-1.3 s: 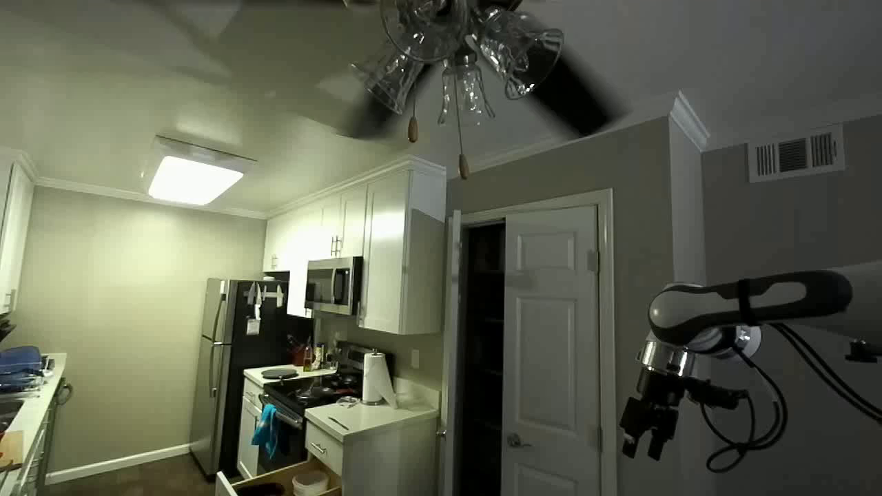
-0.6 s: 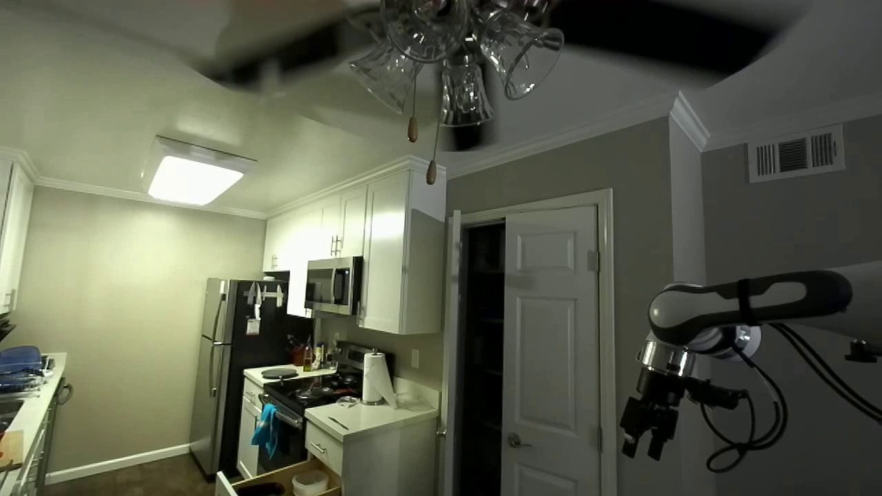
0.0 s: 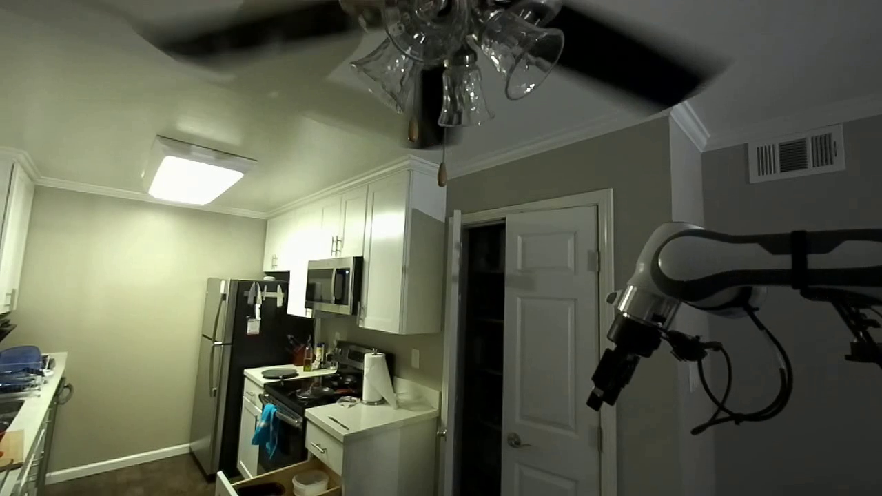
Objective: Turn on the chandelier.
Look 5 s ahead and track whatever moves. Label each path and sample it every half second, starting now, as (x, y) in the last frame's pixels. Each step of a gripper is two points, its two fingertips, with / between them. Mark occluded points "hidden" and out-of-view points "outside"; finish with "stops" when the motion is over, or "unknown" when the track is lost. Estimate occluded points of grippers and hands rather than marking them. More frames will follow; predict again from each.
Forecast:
pull chain with wooden knob: (442, 172) (456, 168) (439, 170) (452, 168) (449, 169) (446, 170) (448, 169) (461, 167) (430, 172) (458, 167) (460, 167)
gripper: (609, 405)/(593, 409) (579, 368)/(575, 378) (537, 324)/(538, 335) (526, 315)/(528, 326) (524, 315)/(526, 326) (505, 297)/(512, 310) (483, 269)/(487, 283) (465, 263)/(468, 277) (461, 265)/(464, 279) (460, 261)/(462, 275) (445, 227)/(436, 235)

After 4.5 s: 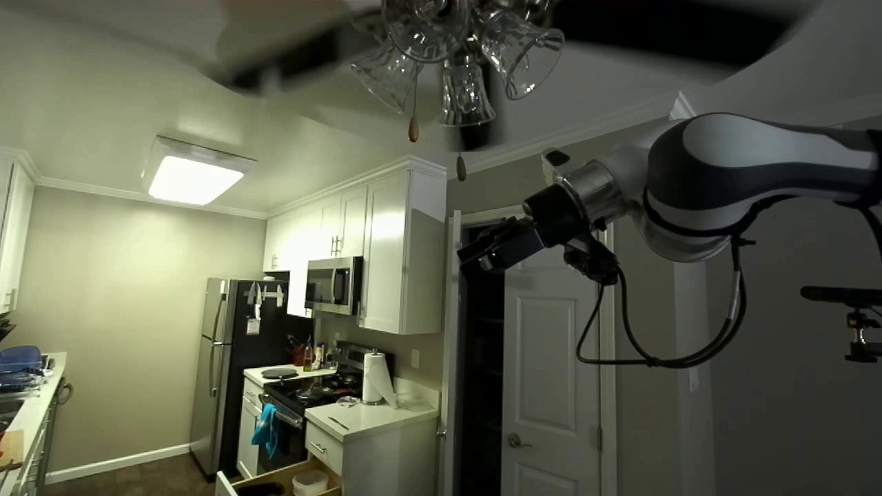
pull chain with wooden knob: (460, 167) (460, 167) (448, 168) (445, 170) (446, 170) (450, 171) (439, 172) (433, 172) (436, 172) (448, 170) (455, 167)
gripper: (459, 259)/(461, 273) (443, 225)/(434, 232) (443, 189)/(422, 184) (447, 179)/(424, 173) (460, 163)/(434, 158) (455, 168)/(429, 163) (444, 166)/(428, 164) (436, 164)/(434, 164) stops

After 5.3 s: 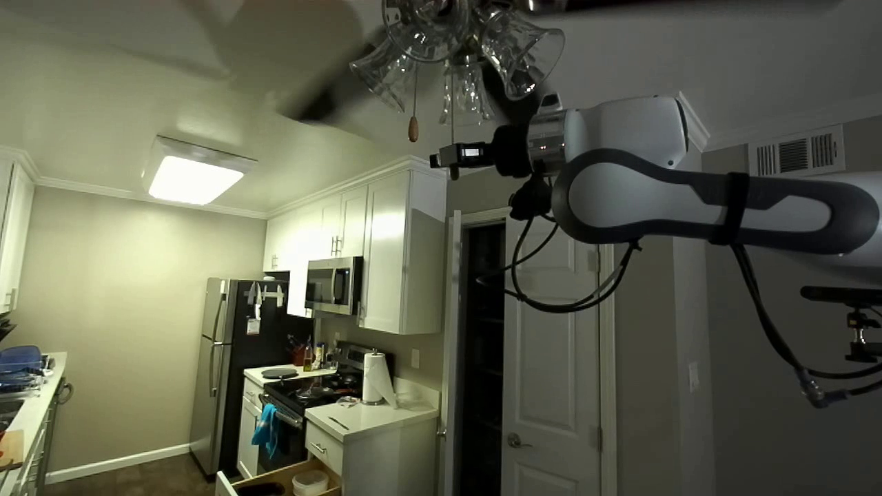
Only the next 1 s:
gripper: (432, 163)/(429, 163) (433, 176)/(431, 175) (429, 200)/(420, 199)

